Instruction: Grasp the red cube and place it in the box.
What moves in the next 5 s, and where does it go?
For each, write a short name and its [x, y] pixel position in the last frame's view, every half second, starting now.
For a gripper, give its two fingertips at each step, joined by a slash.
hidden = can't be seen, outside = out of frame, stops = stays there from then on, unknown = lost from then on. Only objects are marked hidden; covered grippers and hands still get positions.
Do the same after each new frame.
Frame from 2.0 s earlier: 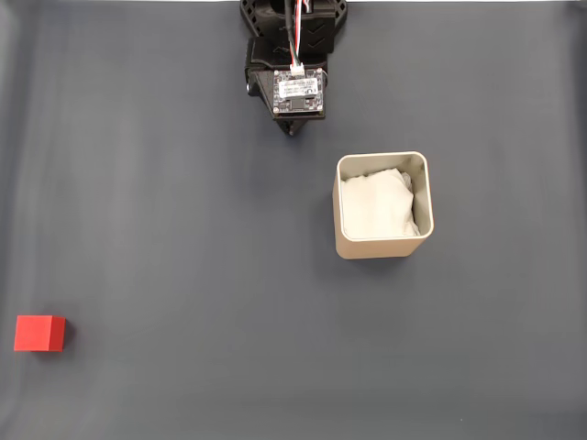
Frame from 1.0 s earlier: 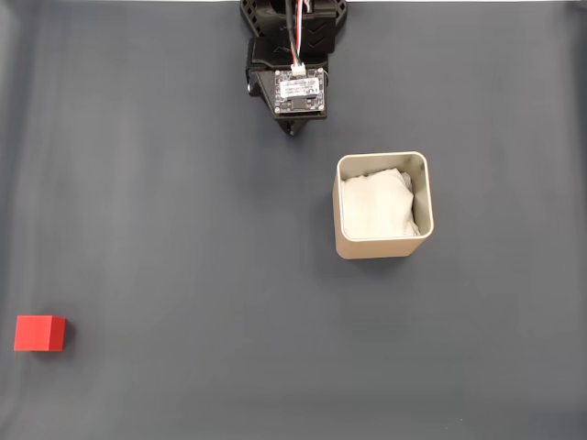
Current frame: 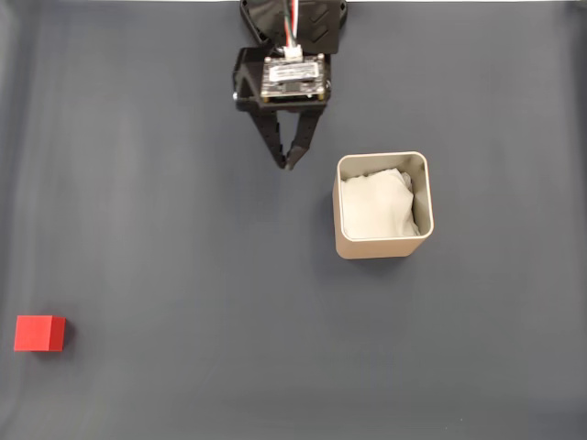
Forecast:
black robot gripper: [283, 168]/[290, 170] [207, 194]/[215, 198] [113, 222]/[119, 226] [52, 250]/[57, 256] [34, 268]/[47, 281] [30, 278]/[57, 304] [26, 288]/[68, 326] [30, 295]/[72, 334] [32, 302]/[73, 341] [33, 310]/[71, 346] [35, 317]/[69, 348]

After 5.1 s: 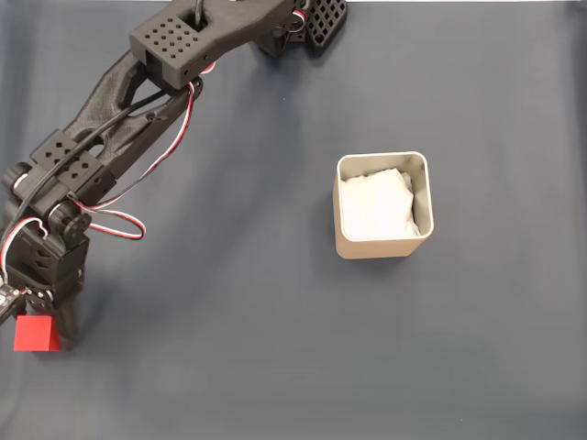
red cube: [39, 334] [77, 304] [114, 274] [151, 245] [244, 209] [314, 188] [348, 183] [367, 182] [375, 192] [372, 207] [364, 218]
black robot gripper: [36, 318]/[69, 348] [69, 291]/[105, 317] [103, 263]/[142, 285] [137, 236]/[179, 253] [223, 206]/[270, 212] [291, 190]/[339, 186] [324, 187]/[371, 179] [342, 187]/[390, 176] [350, 194]/[401, 180] [351, 199]/[421, 173] [350, 202]/[437, 165]

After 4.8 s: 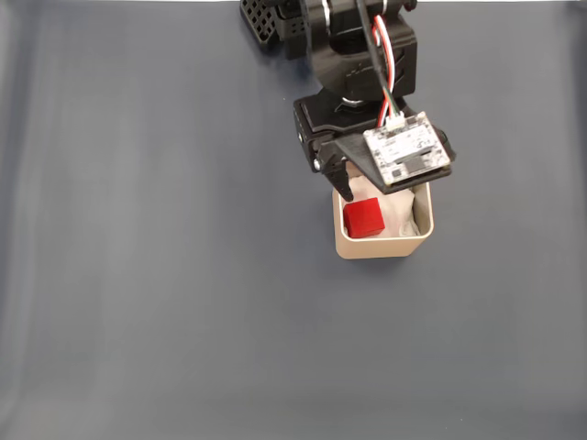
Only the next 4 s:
black robot gripper: [349, 201]/[440, 161] [351, 204]/[432, 171] [342, 207]/[391, 190] [322, 202]/[329, 204] [304, 182]/[312, 184] [287, 162]/[294, 165] [279, 148]/[285, 150] [282, 141]/[288, 143] [286, 135]/[291, 137]

